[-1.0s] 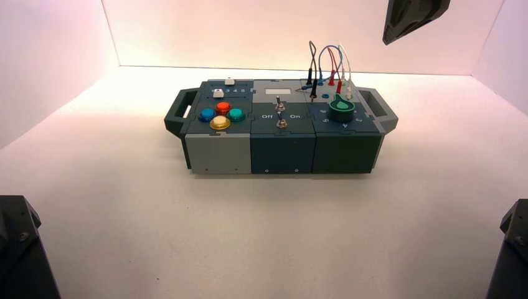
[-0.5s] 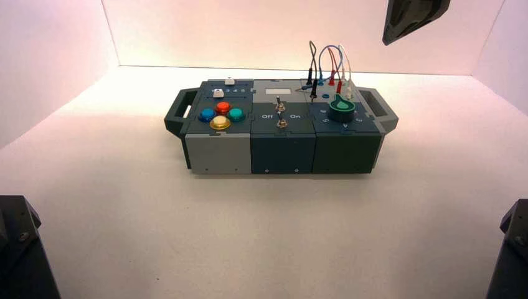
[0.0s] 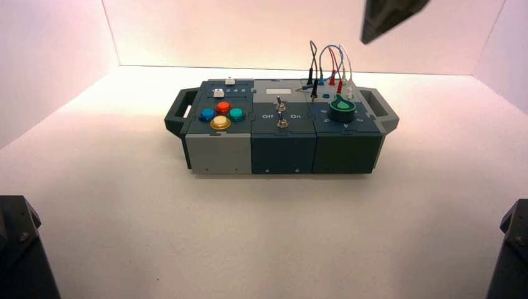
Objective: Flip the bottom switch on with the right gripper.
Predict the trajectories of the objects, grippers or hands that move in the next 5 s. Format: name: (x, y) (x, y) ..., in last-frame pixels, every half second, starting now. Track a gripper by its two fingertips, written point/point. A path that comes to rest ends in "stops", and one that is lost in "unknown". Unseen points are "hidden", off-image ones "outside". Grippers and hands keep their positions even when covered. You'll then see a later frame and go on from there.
robot's left gripper: outside (135, 20)/(135, 20) (152, 46)/(152, 46) (183, 75)/(183, 75) (191, 102)/(191, 102) (195, 103)/(195, 103) stops
robot's right gripper: (372, 36)/(372, 36) (326, 41)/(326, 41) (296, 75)/(297, 75) (296, 73)/(297, 73) (293, 74)/(293, 74) (283, 95)/(284, 95) (271, 105)/(271, 105) (271, 105)/(271, 105) (272, 119)/(273, 119) (273, 122)/(273, 122) (282, 115)/(282, 115)

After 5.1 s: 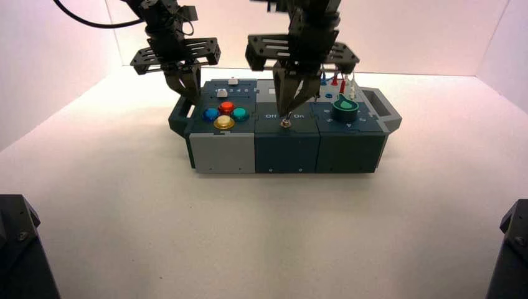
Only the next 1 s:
robot's left gripper: (198, 104)/(199, 104) (194, 99)/(194, 98) (192, 60)/(192, 60)
robot's right gripper: (282, 110)/(282, 110) (295, 73)/(296, 73) (300, 72)/(301, 72)

